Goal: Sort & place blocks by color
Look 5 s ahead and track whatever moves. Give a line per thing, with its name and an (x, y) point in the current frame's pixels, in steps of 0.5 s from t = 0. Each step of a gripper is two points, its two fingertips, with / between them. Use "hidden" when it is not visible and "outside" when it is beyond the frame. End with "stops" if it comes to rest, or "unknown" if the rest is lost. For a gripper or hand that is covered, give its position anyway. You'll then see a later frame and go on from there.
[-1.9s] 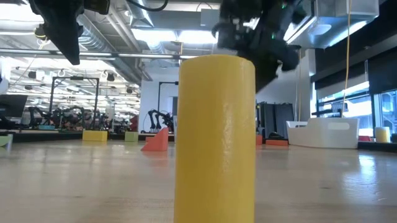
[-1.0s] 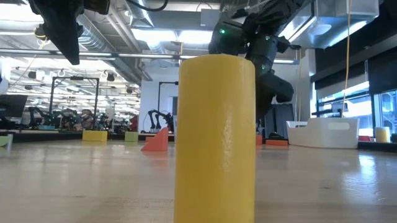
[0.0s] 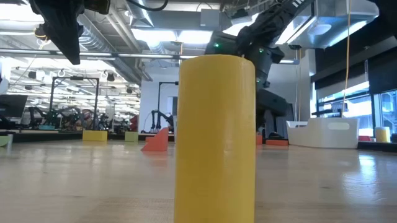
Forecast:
small green block: hidden hidden hidden (293, 95) (303, 99) (313, 102) (321, 105) hidden hidden hidden hidden
robot's left gripper: (79, 64)/(78, 55) (79, 64)/(78, 55) (80, 64)/(79, 55) (84, 64)/(83, 56) (95, 62)/(96, 56) (117, 52)/(117, 44) (117, 52)/(117, 44) (118, 54)/(118, 46) (120, 56)/(122, 49) (127, 60)/(126, 57) (161, 96)/(155, 97)
robot's right gripper: (233, 153)/(227, 151) (237, 130)/(231, 131) (273, 117)/(267, 118) (301, 91)/(294, 92) (297, 68)/(299, 66) (307, 94)/(313, 92) (313, 113)/(321, 112) (307, 115)/(320, 113) (270, 102)/(276, 105) (258, 84)/(256, 89) (262, 67)/(255, 74)

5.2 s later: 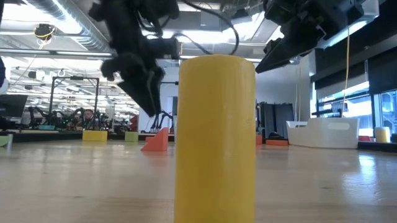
red triangular block: (158, 142) (158, 142) (158, 142) (158, 142) (133, 110) (19, 29) hidden hidden hidden hidden hidden
robot's left gripper: (161, 114)/(156, 116) (167, 122)/(161, 121) (164, 138)/(158, 138) (163, 151)/(158, 152) (136, 120)/(130, 117) (10, 47)/outside outside outside outside (26, 69)/(16, 60) (61, 74)/(57, 69)
robot's right gripper: (265, 64)/(256, 71) (266, 65)/(257, 71) (266, 65)/(257, 71) (266, 65)/(257, 71) (266, 65)/(257, 71) (276, 58)/(261, 66) (280, 53)/(264, 63) (279, 52)/(263, 62) (266, 44)/(254, 55) (243, 58)/(238, 66) (215, 103)/(213, 105)

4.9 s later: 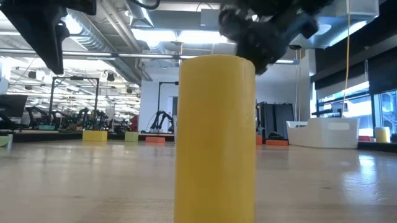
flat green block: hidden hidden hidden hidden hidden hidden hidden (262, 79) (303, 81) (307, 116) hidden
robot's left gripper: (61, 74)/(56, 69) (61, 74)/(57, 69) (62, 74)/(57, 69) (62, 74)/(57, 69) (62, 74)/(57, 69) (63, 74)/(58, 69) (86, 71)/(83, 69) (95, 72)/(94, 71) (142, 57)/(143, 55) (149, 57)/(151, 54) (149, 57)/(151, 54)
robot's right gripper: (216, 90)/(213, 94) (214, 131)/(213, 130) (216, 152)/(215, 151) (214, 154)/(214, 153) (205, 134)/(206, 133) (209, 101)/(210, 101) (250, 84)/(252, 80) (268, 78)/(270, 74) (308, 80)/(313, 76) (308, 115)/(314, 112) (311, 126)/(317, 124)

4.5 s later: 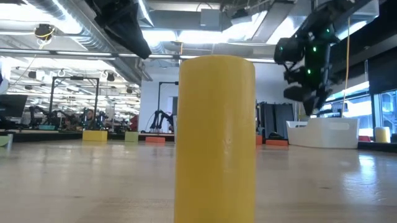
robot's left gripper: (149, 57)/(151, 54) (149, 57)/(151, 54) (149, 58)/(150, 54) (105, 71)/(105, 61) outside outside outside outside outside outside outside
robot's right gripper: (308, 115)/(314, 112) (311, 126)/(317, 124) (308, 126)/(319, 123) (282, 98)/(290, 98) (266, 56)/(265, 63) (270, 33)/(264, 44) (268, 26)/(262, 39) (268, 26)/(263, 39) (268, 27)/(262, 40) (265, 31)/(262, 42) (265, 31)/(262, 42)

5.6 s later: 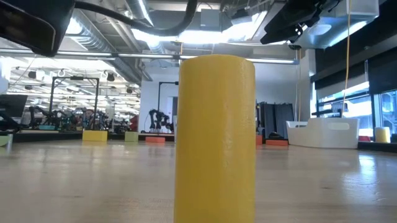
yellow rectangular block: hidden (38, 126) (133, 77) hidden hidden hidden hidden hidden hidden hidden hidden
robot's left gripper: outside (24, 127)/(23, 127) (148, 75)/(152, 74) (191, 81)/(194, 80) (196, 113)/(200, 112) (195, 120)/(200, 119) (200, 104)/(205, 101) (178, 59)/(174, 49) (173, 14)/outside outside (216, 32)/outside
robot's right gripper: (265, 31)/(262, 42) (265, 31)/(262, 42) (264, 34)/(261, 43) (262, 39)/(261, 46) (262, 39)/(261, 46) (262, 39)/(261, 46) (264, 43)/(264, 49) (291, 33)/(277, 47) (292, 30)/(278, 45) stops

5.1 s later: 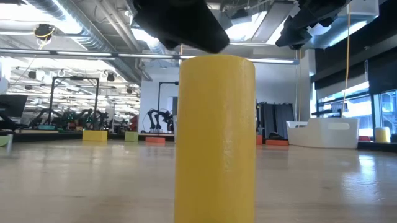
yellow cylinder: (215, 146) (215, 146) (215, 146) (216, 146) (217, 146) (218, 146) (221, 146) (223, 145) (224, 144) (226, 142) (216, 138)
robot's left gripper: (222, 41)/outside (216, 56)/(194, 9) (222, 66)/(204, 19) (225, 81)/(211, 41) (225, 82)/(211, 44) (232, 94)/(220, 59) (233, 100)/(224, 70) (236, 106)/(229, 89) (221, 118)/(212, 104) (228, 113)/(224, 96) (217, 113)/(211, 98)

